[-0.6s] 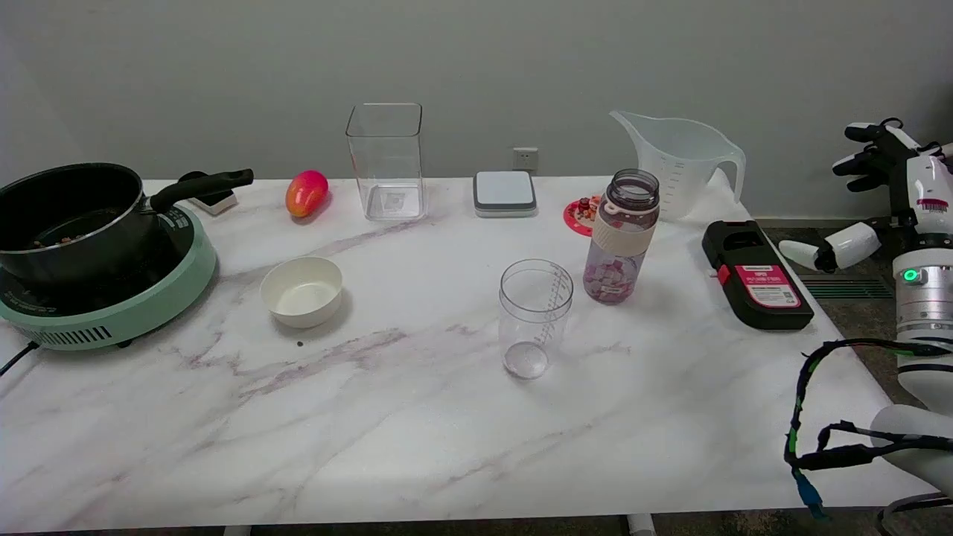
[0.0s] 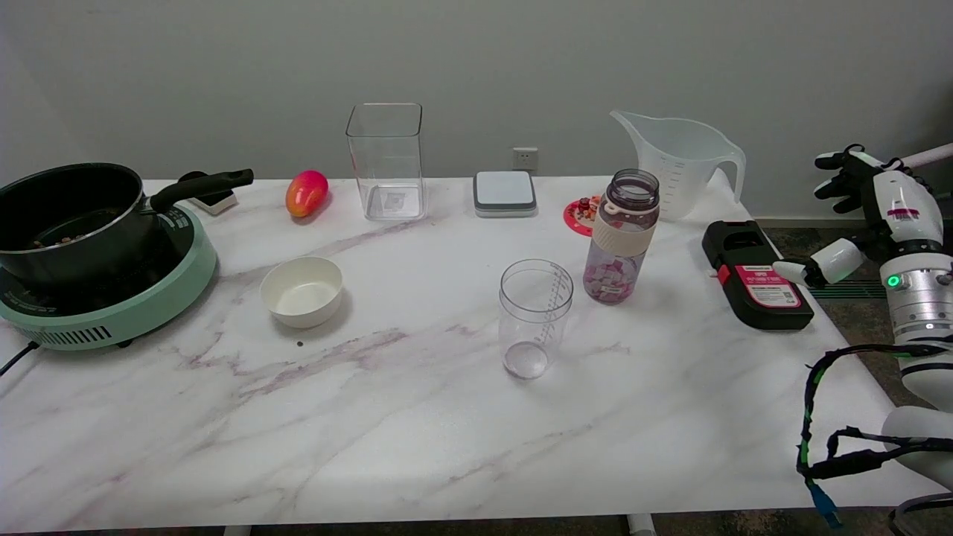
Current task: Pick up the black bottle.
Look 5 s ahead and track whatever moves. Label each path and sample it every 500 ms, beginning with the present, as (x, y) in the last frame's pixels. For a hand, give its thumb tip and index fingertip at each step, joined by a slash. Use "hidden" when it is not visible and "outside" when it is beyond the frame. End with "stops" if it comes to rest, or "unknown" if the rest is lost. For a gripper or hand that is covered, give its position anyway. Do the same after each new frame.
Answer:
five-fingered robot hand: (774, 266)/(817, 161) (757, 258)/(803, 154) (739, 249)/(789, 147) (726, 248)/(770, 148) (721, 258)/(743, 159) (694, 255)/(703, 167) (661, 249)/(669, 163) (637, 254)/(643, 167) (611, 248)/(625, 172) (587, 234)/(613, 189) (587, 231)/(612, 191)

